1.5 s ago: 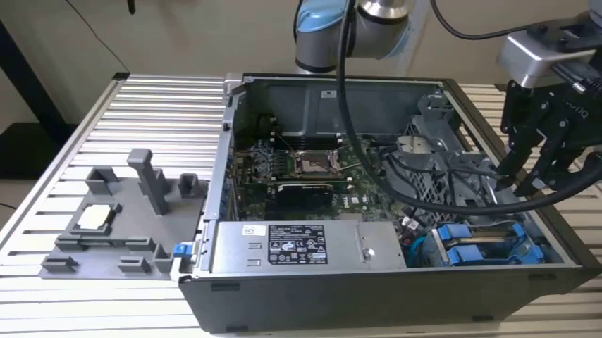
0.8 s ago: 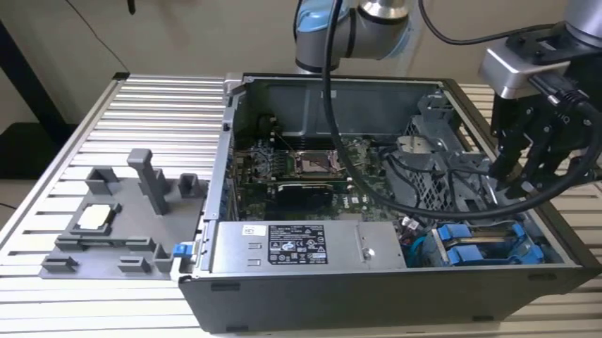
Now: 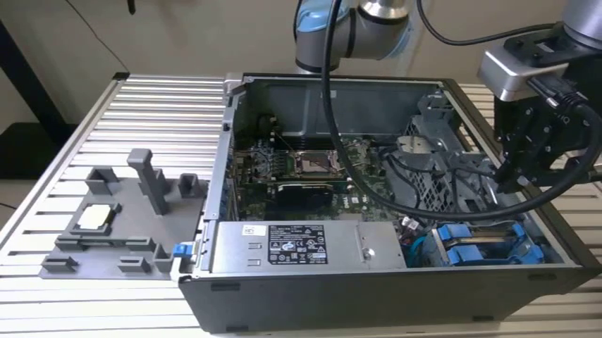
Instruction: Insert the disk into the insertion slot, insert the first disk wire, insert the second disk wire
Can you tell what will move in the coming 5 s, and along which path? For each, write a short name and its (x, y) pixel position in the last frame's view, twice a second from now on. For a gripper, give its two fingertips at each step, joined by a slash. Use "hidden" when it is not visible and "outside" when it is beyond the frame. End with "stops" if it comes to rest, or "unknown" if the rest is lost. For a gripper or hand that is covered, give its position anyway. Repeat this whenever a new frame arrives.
gripper: (503, 176)/(514, 189) (505, 180)/(510, 186) (499, 182)/(504, 188) (495, 184)/(499, 190) (492, 188)/(497, 194) (489, 190)/(494, 196) (487, 191)/(491, 197) (485, 194)/(490, 200) (485, 200)/(489, 206) (489, 207)/(493, 213) (495, 211)/(499, 217)

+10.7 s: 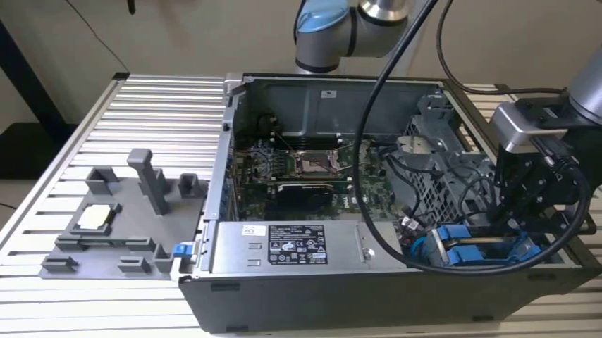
gripper: (499, 221)/(503, 228) (499, 221)/(502, 228) (498, 221)/(503, 228) (501, 215)/(508, 226) (510, 204)/(518, 216) (515, 199)/(523, 211) (512, 195)/(520, 207) (505, 185)/(512, 196) (496, 173)/(503, 183) (493, 170)/(500, 180) (485, 170)/(491, 179)

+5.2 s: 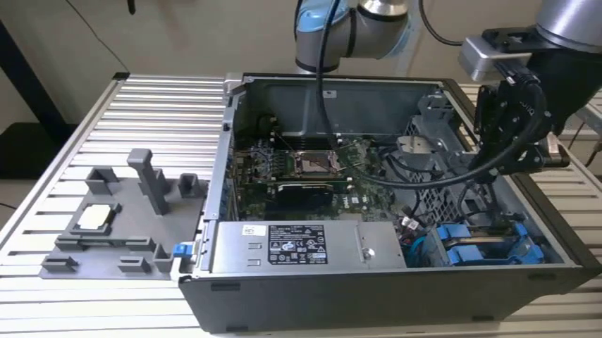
gripper: (480, 169)/(486, 179) (464, 169)/(470, 179) (456, 170)/(462, 179) (455, 168)/(460, 178) (452, 163)/(457, 173) (454, 167)/(459, 178) (451, 168)/(457, 179) (446, 168)/(453, 179) (442, 165)/(448, 175) (439, 165)/(444, 176) (434, 167)/(440, 178)

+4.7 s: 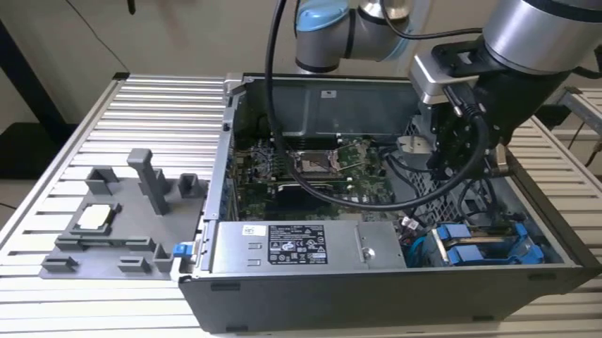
black disk data cable: (412, 169) (412, 169) (412, 169) (412, 169) (412, 169) (412, 169) (415, 171) (417, 173) (420, 174) (423, 176) (427, 177)
gripper: (437, 166)/(443, 177) (433, 167)/(439, 178) (431, 166)/(436, 177) (430, 166)/(435, 177) (431, 170)/(434, 174) (432, 170)/(433, 174) (432, 172)/(434, 176) (436, 181)/(438, 185) (442, 189)/(445, 193) (451, 194)/(454, 197) (457, 195)/(459, 198)

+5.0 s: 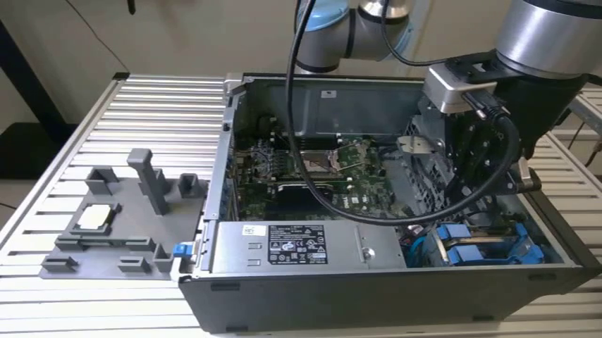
black disk data cable: (427, 177) (423, 175) (419, 173) (416, 171) (412, 169) (409, 167) (412, 169) (414, 172) (417, 174) (420, 178) (425, 181)
gripper: (457, 195)/(459, 198) (454, 189)/(457, 192) (447, 177)/(452, 185) (440, 167)/(444, 176) (432, 165)/(436, 173) (432, 167)/(434, 171) (434, 168)/(436, 172) (439, 173)/(441, 177) (445, 178)/(447, 182) (452, 185)/(455, 189) (459, 191)/(461, 195)

